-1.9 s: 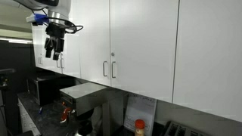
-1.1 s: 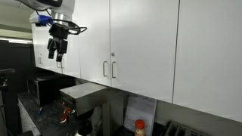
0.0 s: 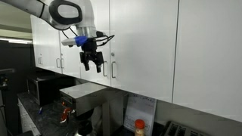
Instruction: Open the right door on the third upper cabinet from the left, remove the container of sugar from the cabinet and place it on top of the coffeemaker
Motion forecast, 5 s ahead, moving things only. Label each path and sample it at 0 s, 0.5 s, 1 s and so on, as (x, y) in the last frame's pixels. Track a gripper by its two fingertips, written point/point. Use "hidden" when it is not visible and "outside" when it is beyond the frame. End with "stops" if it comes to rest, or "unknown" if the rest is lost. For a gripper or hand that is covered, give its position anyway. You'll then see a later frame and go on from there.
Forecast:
black robot gripper: (87, 70)/(99, 72) (88, 68)/(99, 70) (92, 70)/(103, 71) (95, 71)/(106, 71) (98, 71)/(109, 70) (101, 71)/(112, 71) (105, 71)/(115, 71) (107, 71)/(118, 71) (107, 71)/(118, 71) (108, 71)/(117, 71) (110, 72)/(115, 72)

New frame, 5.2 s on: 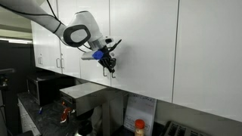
white cabinet door with lock and metal handle: (143, 48) (143, 48) (141, 48) (139, 48) (137, 48) (134, 49) (132, 50) (130, 51) (128, 52) (127, 54) (126, 54)
black robot gripper: (111, 72)/(113, 72) (111, 72)/(113, 72) (108, 73)/(110, 73) (104, 74)/(106, 74) (100, 75)/(103, 75) (96, 77)/(99, 77) (93, 80)/(95, 79) (90, 82)/(93, 82) (87, 84)/(91, 84) (87, 88)/(91, 88) (80, 87)/(92, 91)

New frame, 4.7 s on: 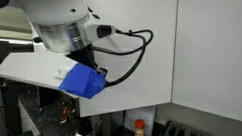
black robot gripper: (87, 89)/(91, 90) (77, 86)/(93, 91) (70, 75)/(93, 85) (67, 48)/(90, 58) (64, 41)/(84, 52) (39, 34)/(54, 44) (9, 31)/(19, 39) (1, 37)/(8, 42) (3, 45)/(8, 49) (16, 51)/(23, 54) (34, 57)/(44, 59)

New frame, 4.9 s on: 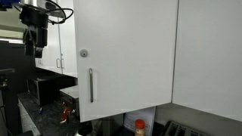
black robot gripper: (29, 56)/(38, 58) (49, 60)/(59, 62) (69, 65)/(80, 67) (81, 68)/(93, 69) (89, 69)/(101, 70) (91, 69)/(103, 71) (91, 69)/(103, 70) (92, 70)/(104, 71) (95, 71)/(107, 72) (102, 71)/(114, 72) (110, 71)/(121, 72)

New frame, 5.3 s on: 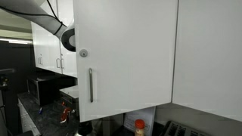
black robot gripper: (113, 71)/(124, 72) (118, 69)/(129, 69) (121, 65)/(131, 66) (124, 62)/(134, 63) (128, 60)/(138, 60) (130, 58)/(140, 58) (133, 57)/(142, 57) (135, 58)/(144, 58) (138, 60)/(147, 60) (140, 62)/(148, 62) (142, 64)/(149, 64)

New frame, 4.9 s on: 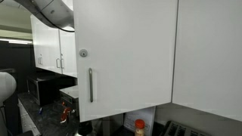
black robot gripper: (142, 64)/(149, 64) (141, 64)/(147, 64) (136, 65)/(142, 65) (128, 66)/(135, 66) (123, 68)/(129, 68) (118, 69)/(125, 69) (112, 69)/(119, 69) (105, 69)/(113, 69) (99, 66)/(107, 66) (93, 62)/(101, 62) (89, 62)/(97, 62)

